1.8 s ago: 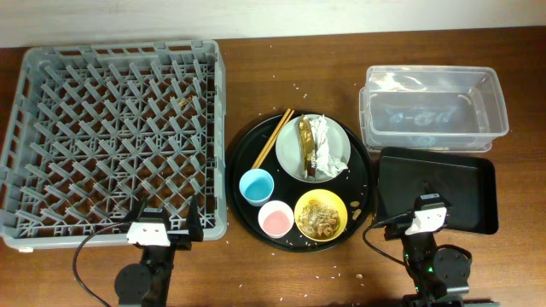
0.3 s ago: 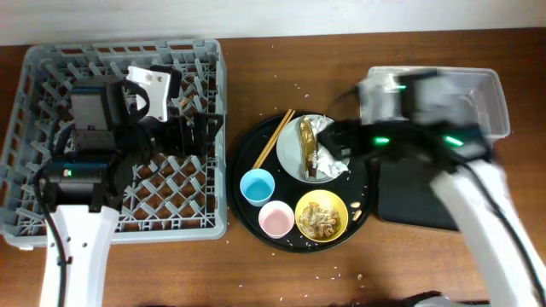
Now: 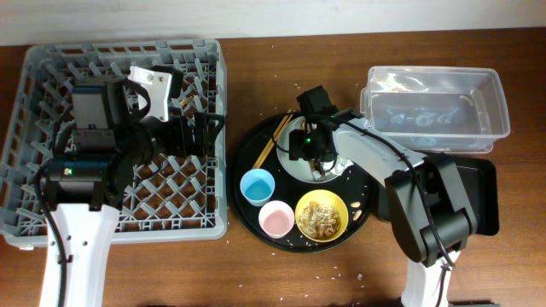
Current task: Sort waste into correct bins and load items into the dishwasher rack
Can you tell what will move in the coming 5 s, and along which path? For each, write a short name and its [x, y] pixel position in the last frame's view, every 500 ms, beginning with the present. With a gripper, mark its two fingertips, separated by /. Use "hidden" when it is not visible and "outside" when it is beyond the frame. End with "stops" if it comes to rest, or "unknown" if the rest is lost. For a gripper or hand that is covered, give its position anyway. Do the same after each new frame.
gold snack wrapper: [309, 149] [307, 149] [409, 128] [409, 130] [409, 130] [409, 130] hidden hidden hidden hidden hidden
crumpled white napkin: [328, 148] [328, 148] [328, 148] [328, 148] [403, 125] [407, 128] stops
blue cup: [257, 187] [257, 187] [257, 187] [257, 187] [257, 187] [257, 187] [263, 149] [186, 156] [105, 177] [97, 198] [98, 197]
robot's left gripper: [180, 113]/[221, 119] [180, 113]/[221, 119] [180, 113]/[221, 119] [180, 113]/[221, 119] [180, 112]/[221, 119] [171, 119]/[212, 121] [174, 123]/[195, 121] [266, 151]/[266, 157] [69, 202]/[89, 177] [86, 218]/[108, 186] [125, 154]/[164, 135]
robot's right gripper: [291, 153]/[312, 154] [304, 152]/[311, 152] [404, 85]/[416, 99] [324, 155]/[326, 155] [368, 108]/[389, 115] [266, 183]/[292, 178] [288, 125]/[288, 125] [276, 136]/[278, 129] [294, 141]/[316, 133] [298, 144]/[321, 136] [289, 162]/[313, 160]

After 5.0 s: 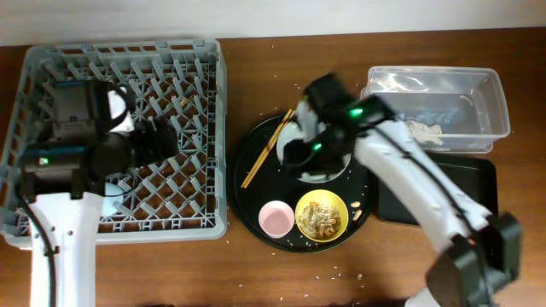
pink cup: [276, 219] [277, 204] [271, 158] [257, 125] [217, 130] [148, 162] [147, 178] [145, 182] stops
yellow bowl: [321, 216] [321, 216] [321, 216] [321, 216] [321, 216] [321, 216] [321, 216] [321, 216] [322, 215] [341, 198] [388, 188]
food scraps: [319, 219] [319, 219] [319, 219] [319, 219] [319, 219] [319, 219] [319, 219] [319, 219] [320, 218] [342, 202] [393, 206]
robot's left gripper: [132, 152]/[173, 135] [136, 151]/[179, 136] [268, 139]/[268, 142] [266, 132]/[265, 140] [190, 140]/[209, 132] [129, 167]/[152, 153] [127, 179]/[151, 164] [117, 167]/[159, 143] [165, 109]/[210, 113] stops
robot's right gripper: [283, 174]/[306, 172] [293, 204]/[293, 204] [287, 118]/[287, 118] [289, 123]/[289, 123] [320, 117]/[338, 117] [309, 142]/[339, 136] [311, 144]/[342, 138] [311, 144]/[342, 138] [291, 215]/[307, 218] [323, 186]/[323, 186] [385, 167]/[386, 167]

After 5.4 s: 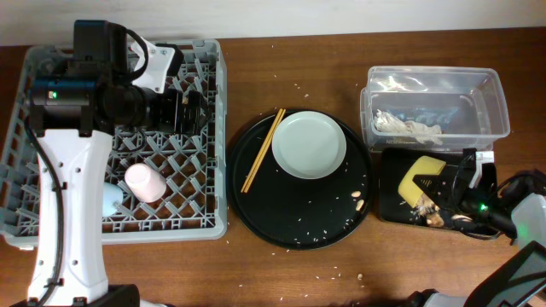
yellow bowl: [422, 181] [422, 169] [399, 176] [332, 218] [321, 216] stops
food scraps: [430, 209] [426, 205] [425, 201] [424, 196] stops
wooden chopstick: [261, 150] [261, 150] [261, 150] [261, 150] [261, 150] [261, 150] [261, 150] [261, 150] [261, 150] [260, 150] [206, 126]
robot's left gripper: [165, 109]/[210, 114] [165, 109]/[210, 113] [165, 109]/[210, 114] [165, 109]/[210, 114] [165, 109]/[210, 114] [165, 100]/[210, 106] [165, 100]/[210, 106] [165, 100]/[210, 106] [232, 108]/[271, 118] [254, 146]/[262, 149] [230, 109]/[230, 109]
robot's right gripper: [414, 178]/[415, 178] [419, 165]/[419, 165] [399, 161]/[399, 161] [303, 230]/[311, 228] [321, 151]/[342, 151] [284, 156]/[311, 151] [404, 151]/[460, 147] [389, 184]/[434, 185] stops

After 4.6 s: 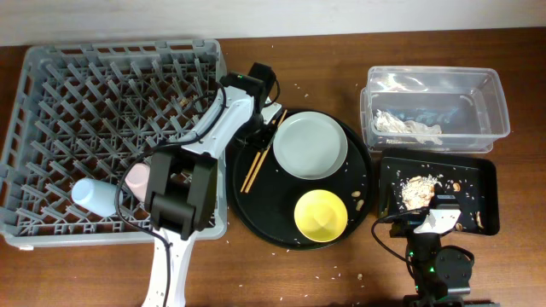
yellow bowl: [321, 216] [323, 214] [324, 214] [325, 213] [325, 213] [326, 213] [327, 212] [332, 208] stops
wooden chopstick: [260, 150] [192, 119] [199, 134] [205, 146] stops
wooden chopstick: [266, 151] [265, 153] [265, 153] [265, 153] [266, 152] [266, 152] [254, 146] [189, 119] [200, 150] [204, 163] [204, 163]
light grey plate: [311, 145] [309, 145] [289, 174] [274, 197] [274, 198] [276, 197] [279, 198] [287, 205] stops
robot's left gripper: [255, 145]/[263, 148] [197, 110]/[197, 110] [258, 146]/[278, 154] [271, 142]/[271, 142] [270, 144]/[270, 144] [279, 151]/[291, 157] [264, 138]/[279, 144] [188, 94]/[188, 94] [252, 125]/[282, 130] [268, 158]/[285, 170] [281, 172]/[290, 182]

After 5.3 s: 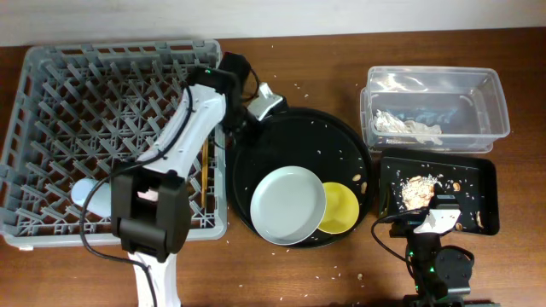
light grey plate: [288, 206] [297, 211] [286, 204] [255, 179] [145, 92] [168, 111] [192, 125] [190, 125] [183, 123] [192, 127] [173, 119]
robot's left gripper: [275, 148]/[276, 148] [314, 202]/[328, 217] [322, 210]/[338, 229] [313, 212]/[313, 212] [154, 79]/[154, 79] [178, 116]/[178, 116] [177, 119]/[191, 128] [234, 126]/[253, 128] [205, 121]/[219, 122] [218, 124]/[236, 126] [200, 104]/[200, 104]

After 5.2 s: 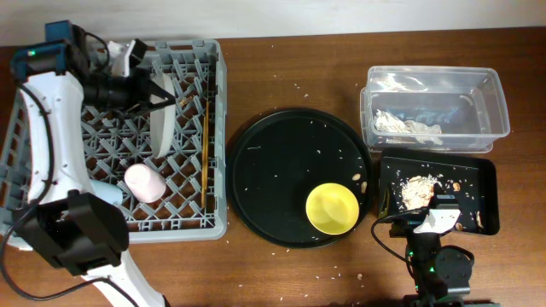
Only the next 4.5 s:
light grey plate: [163, 116] [160, 116] [150, 115] [148, 120] [148, 120] [148, 120] [146, 125] [145, 130] [148, 134] [148, 134]
robot's left gripper: [175, 100]/[175, 100] [171, 108]/[171, 108] [156, 106]/[156, 106] [163, 122]/[169, 118] [92, 135]/[109, 118] [104, 135]/[112, 127] [88, 112]/[88, 112] [99, 136]/[99, 136] [190, 113]/[222, 112] [303, 200]/[318, 211]

